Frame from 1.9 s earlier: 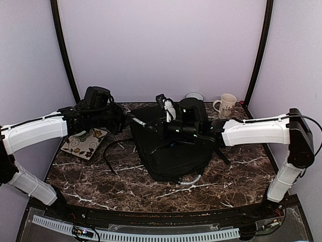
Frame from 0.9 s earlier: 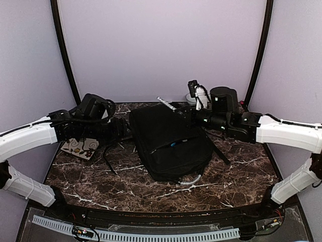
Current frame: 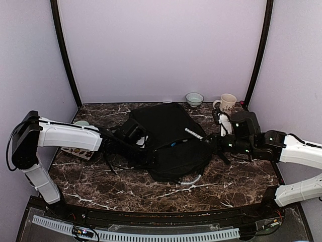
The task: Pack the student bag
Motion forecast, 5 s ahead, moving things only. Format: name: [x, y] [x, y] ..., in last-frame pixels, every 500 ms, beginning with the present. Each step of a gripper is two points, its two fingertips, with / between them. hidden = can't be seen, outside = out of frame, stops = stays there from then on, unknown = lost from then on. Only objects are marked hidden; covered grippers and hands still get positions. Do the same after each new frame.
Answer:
white marker pen: [196, 135] [190, 150] [185, 147] [184, 147] hidden hidden hidden hidden hidden hidden hidden
robot's left gripper: [152, 168]/[160, 167] [155, 167]/[157, 166] [156, 166]/[157, 166] [156, 166]/[157, 166] [156, 165]/[157, 165] [159, 164]/[160, 163] [161, 159]/[162, 159] [157, 167]/[166, 164] [139, 159]/[149, 154] [150, 161]/[154, 159] [154, 158]/[155, 158]
robot's right gripper: [204, 139]/[205, 139] [197, 153]/[199, 153] [193, 150]/[195, 150] [189, 149]/[191, 149] [185, 143]/[187, 143] [178, 137]/[179, 137] [175, 134]/[182, 133] [193, 144]/[199, 142] [195, 142]/[201, 140] [193, 140]/[199, 139] [177, 145]/[183, 141]

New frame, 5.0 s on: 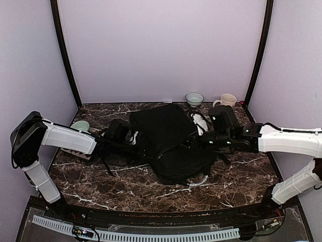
black backpack: [173, 143] [175, 143] [175, 143] [175, 144] [175, 144] [174, 144] [172, 145] [169, 145] [168, 146] stops
robot's left gripper: [153, 159]/[154, 158] [157, 154]/[157, 154] [156, 156]/[157, 155] [156, 156]/[156, 156] [155, 157]/[156, 156] [155, 157]/[156, 156] [153, 155]/[154, 154] [148, 156]/[148, 156] [144, 157]/[145, 156] stops
robot's right gripper: [179, 144]/[184, 141] [165, 161]/[168, 155] [162, 160]/[164, 153] [160, 159]/[161, 153] [158, 155]/[158, 155] [159, 152]/[159, 152] [161, 148]/[161, 148] [166, 149]/[166, 149] [185, 148]/[185, 148] [177, 152]/[182, 149] [171, 154]/[176, 146]

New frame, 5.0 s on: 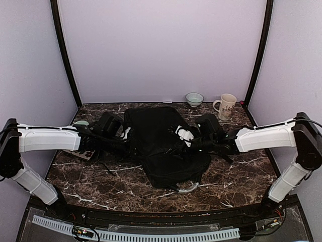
robot's left gripper: [144, 158]/[145, 157] [143, 160]/[143, 159] [143, 162]/[144, 162] [144, 161]/[145, 161] [145, 161]/[146, 160] [145, 161]/[146, 161] [146, 161]/[146, 161] [146, 162]/[147, 162] [147, 164]/[147, 164] [148, 165]/[148, 165] [149, 165]/[150, 165]
robot's right gripper: [171, 155]/[175, 146] [168, 155]/[170, 149] [169, 156]/[170, 153] [172, 158]/[173, 156] [170, 156]/[173, 152] [172, 152]/[176, 149] [171, 151]/[176, 151] [169, 156]/[175, 155] [165, 157]/[171, 157] stops

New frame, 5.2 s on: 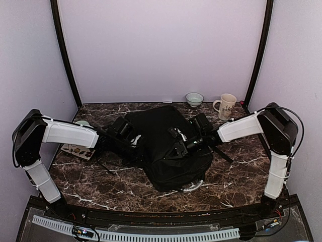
black backpack: [169, 147] [169, 146] [170, 146] [170, 146] [170, 146] [170, 145] [170, 144] [167, 146] [162, 149] stops
robot's left gripper: [149, 165]/[150, 165] [149, 165]/[150, 165] [148, 162]/[149, 162] [148, 163]/[149, 162] [148, 162]/[148, 162] [145, 158]/[145, 158] [144, 156]/[145, 155] [142, 156]/[143, 156] [131, 162]/[140, 161] [115, 138]/[133, 137] [85, 130]/[102, 131]
robot's right gripper: [166, 159]/[168, 159] [169, 157]/[169, 157] [172, 154]/[173, 154] [169, 151]/[169, 151] [174, 150]/[174, 150] [195, 143]/[195, 143] [200, 141]/[200, 141] [200, 139]/[200, 139] [203, 135]/[209, 134] [209, 111]/[224, 109] [221, 101]/[237, 101]

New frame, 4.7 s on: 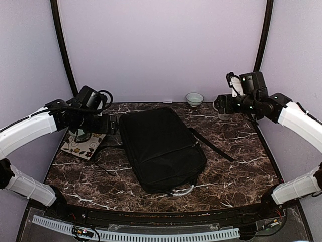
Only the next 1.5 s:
robot's left gripper: [99, 126]/[117, 127] [82, 132]/[98, 135] [75, 138]/[90, 140] [75, 131]/[90, 132]
robot's right gripper: [216, 103]/[232, 102] [223, 106]/[239, 105] [223, 105]/[240, 105] [224, 94]/[241, 95]

